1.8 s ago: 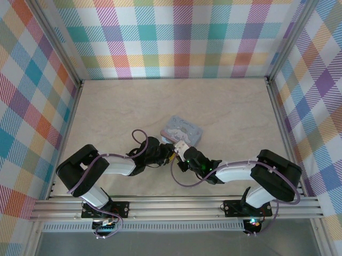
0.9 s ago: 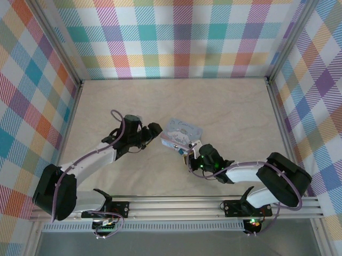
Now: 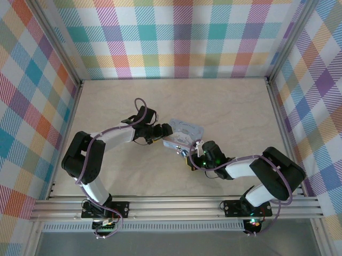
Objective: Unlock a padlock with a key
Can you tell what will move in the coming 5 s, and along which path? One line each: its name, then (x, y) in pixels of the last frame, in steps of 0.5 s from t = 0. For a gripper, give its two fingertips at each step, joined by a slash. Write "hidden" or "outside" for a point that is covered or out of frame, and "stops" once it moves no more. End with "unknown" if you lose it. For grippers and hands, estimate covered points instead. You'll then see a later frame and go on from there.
light blue cartoon tin box: (183, 135) (181, 136) (178, 136) (172, 138) (171, 138) (171, 138) stops
robot's left gripper: (160, 135)/(171, 132) (160, 136)/(171, 132) (157, 140)/(168, 136) (152, 148)/(164, 144) (157, 137)/(169, 133) (165, 137)/(177, 134) stops
robot's right gripper: (188, 156)/(188, 156) (185, 155)/(192, 152) (186, 147)/(194, 145) (182, 141)/(189, 138) (181, 150)/(187, 147) (177, 149)/(182, 146) (176, 149)/(180, 147) (177, 149)/(180, 148) (179, 149)/(180, 149) (182, 148)/(182, 148) (184, 145)/(184, 145)

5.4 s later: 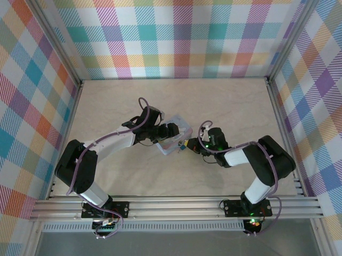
small blue padlock with key: (182, 147) (193, 145) (201, 158) (206, 167) stops
robot's left gripper: (167, 134)/(178, 131) (162, 133)/(174, 129) (149, 127)/(163, 123) (134, 127)/(150, 123) (130, 129)/(146, 125) (124, 129)/(142, 125) (103, 127)/(124, 121) (95, 132)/(116, 127) (101, 132)/(120, 129) (109, 127)/(128, 127) (106, 124)/(125, 122)
robot's right gripper: (187, 141)/(187, 141) (198, 139)/(198, 139) (209, 149)/(209, 149) (209, 161)/(209, 161) (205, 160)/(206, 160) (204, 149)/(211, 150) (218, 128)/(238, 128) (229, 129)/(249, 130) (225, 127)/(243, 125) (228, 120)/(246, 120) (228, 121)/(246, 120)

